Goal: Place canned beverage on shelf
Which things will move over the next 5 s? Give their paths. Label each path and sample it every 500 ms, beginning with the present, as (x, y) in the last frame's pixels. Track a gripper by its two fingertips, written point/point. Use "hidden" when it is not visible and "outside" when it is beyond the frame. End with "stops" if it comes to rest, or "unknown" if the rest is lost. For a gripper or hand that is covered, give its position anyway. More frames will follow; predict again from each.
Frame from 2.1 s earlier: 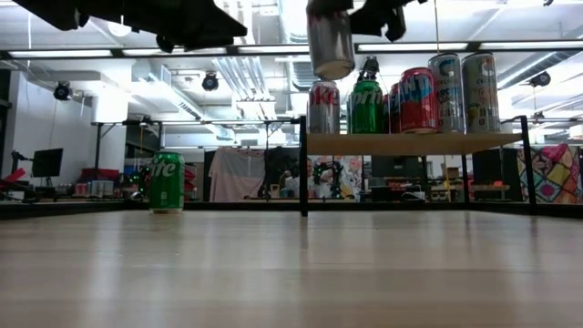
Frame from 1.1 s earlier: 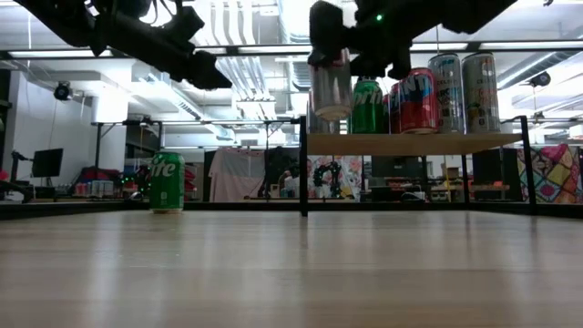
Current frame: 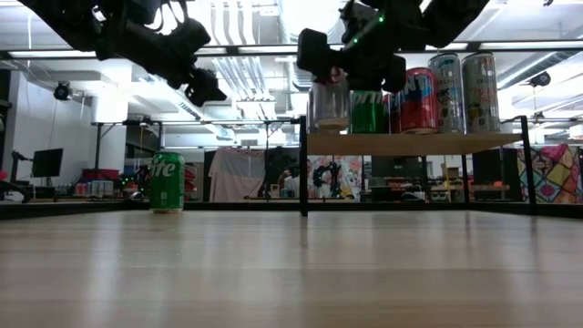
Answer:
robot's left gripper: (212, 85)/(224, 98) (213, 84)/(224, 96) (213, 84)/(224, 96) (213, 84)/(224, 96) (213, 84)/(224, 96) (213, 83)/(224, 96) (213, 83)/(224, 96) (213, 83)/(224, 96) (213, 83)/(224, 96) (213, 83)/(224, 96) (248, 74)/(248, 79)
robot's right gripper: (317, 79)/(343, 86) (317, 89)/(343, 94) (313, 89)/(344, 93) (313, 82)/(343, 85) (313, 78)/(343, 78) (314, 81)/(344, 81) (314, 84)/(343, 84) (312, 85)/(341, 84) (313, 80)/(342, 79) (316, 64)/(345, 65) (305, 16)/(328, 27)

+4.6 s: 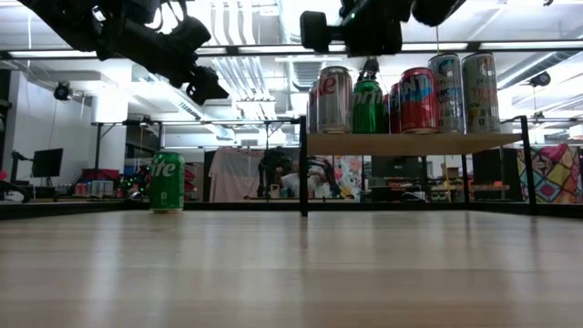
robot's left gripper: (215, 83)/(226, 95) (249, 70)/(249, 74) (253, 55)/(255, 53) (284, 49)/(284, 49) (311, 54)/(311, 54) (312, 41)/(312, 41) (322, 44)/(322, 44) (332, 61)/(332, 61) (331, 67)/(331, 67) stops
robot's right gripper: (317, 55)/(347, 57) (308, 12)/(326, 25) (349, 45)/(350, 45) (359, 58)/(359, 58) (357, 54)/(357, 55) (361, 62)/(361, 62) (361, 62)/(361, 62) (360, 63)/(360, 63) (351, 70)/(351, 70) stops

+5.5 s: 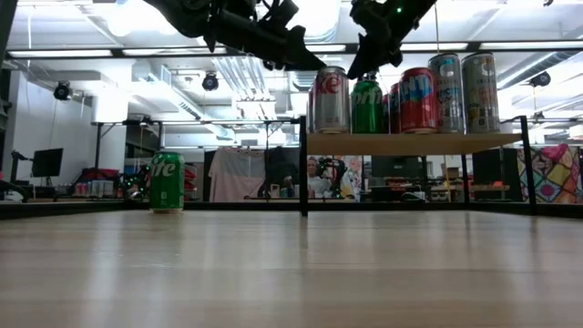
robot's left gripper: (324, 68)/(324, 68) (323, 66)/(323, 66) (314, 50)/(314, 50) (280, 59)/(280, 59) (190, 114)/(190, 114) (168, 124)/(168, 124) (157, 139)/(157, 139) (160, 138)/(158, 139) (175, 136)/(166, 139) (174, 148)/(167, 152) (173, 159)/(166, 163)
robot's right gripper: (349, 78)/(349, 78) (348, 87)/(348, 87) (353, 72)/(353, 72) (356, 45)/(356, 45) (369, 39)/(370, 39) (376, 61)/(376, 61) (380, 49)/(380, 49) (376, 42)/(376, 43) (377, 51)/(377, 51) stops

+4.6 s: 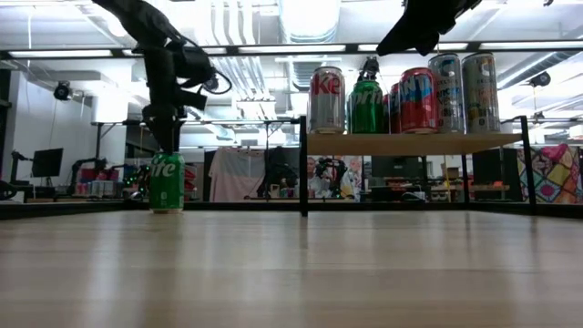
green Sprite can: (167, 182) (166, 182) (166, 182) (186, 175) (217, 161) (255, 137) (293, 114) (304, 105) (308, 100) (312, 95) (340, 76)
robot's left gripper: (175, 150)/(167, 154) (173, 163)/(166, 167) (173, 166)/(169, 168) (179, 161)/(180, 158) (214, 150)/(218, 143) (244, 134)/(253, 122) (282, 100)/(289, 82) (287, 87)/(296, 73) (291, 82)/(301, 67) (294, 80)/(303, 64) (297, 47)/(303, 26)
robot's right gripper: (377, 51)/(377, 51) (378, 51)/(378, 51) (378, 51)/(378, 52) (388, 55)/(388, 55) (417, 60)/(417, 60) (415, 64)/(415, 64) (379, 84)/(379, 85) (355, 79)/(352, 92) (325, 92)/(325, 103) (308, 106)/(311, 111) (339, 97)/(338, 104)

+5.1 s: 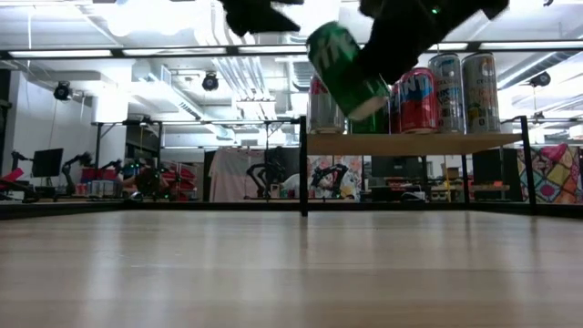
green Sprite can: (347, 71) (345, 34) (344, 28) (344, 27) (346, 29) (347, 34) (346, 34) (338, 34) (328, 34) (322, 36) (322, 38)
robot's left gripper: (297, 32)/(301, 11) outside (316, 3)/outside (327, 13)/outside (345, 11)/outside (344, 31)/(354, 3) (347, 31)/(357, 9) (345, 25)/(353, 6) (324, 30)/(328, 12) (323, 33)/(329, 17) (318, 32)/(331, 17)
robot's right gripper: (339, 82)/(340, 92) (334, 24)/(332, 41) (330, 27)/(329, 44) (329, 25)/(327, 41) (329, 28)/(327, 42) (331, 36)/(329, 50) (329, 37)/(329, 50) (333, 34)/(333, 56) outside/(350, 25) outside/(341, 28) (327, 15)/(331, 39)

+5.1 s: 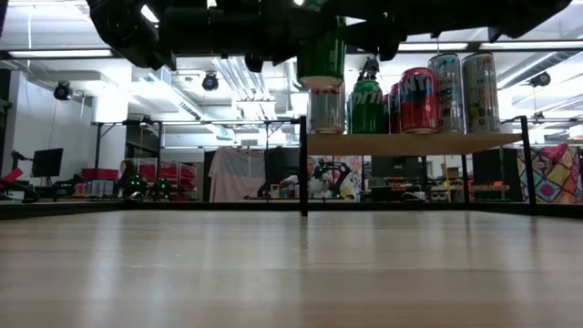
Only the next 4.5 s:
green Sprite can: (322, 38) (322, 38) (322, 39) (324, 34) (327, 35) (343, 39) (371, 47) (375, 72) (374, 88) (378, 88)
robot's left gripper: (319, 36)/(332, 22) (321, 36)/(333, 22) (320, 36)/(333, 21) (321, 33)/(334, 13) (325, 36)/(339, 14) (322, 40)/(340, 18) (303, 33)/(322, 21) (301, 39)/(319, 28) (314, 69)/(332, 59) (346, 88)/(359, 84)
robot's right gripper: (323, 10)/(328, 35) outside/(320, 24) (305, 10)/(315, 29) (306, 3)/(316, 24) (307, 6)/(316, 26) (317, 7)/(327, 24) (355, 17)/(365, 32) (353, 50)/(369, 62) (354, 68)/(374, 76) (357, 67)/(379, 76)

